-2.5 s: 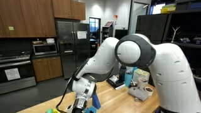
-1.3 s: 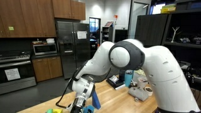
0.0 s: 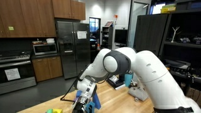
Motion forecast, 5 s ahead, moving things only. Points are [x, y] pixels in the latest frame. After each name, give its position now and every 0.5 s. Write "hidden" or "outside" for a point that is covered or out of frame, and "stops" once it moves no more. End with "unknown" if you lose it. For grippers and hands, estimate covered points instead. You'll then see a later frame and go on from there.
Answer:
blue triangular block: [96, 100] [97, 100] [98, 100] [100, 98] stops

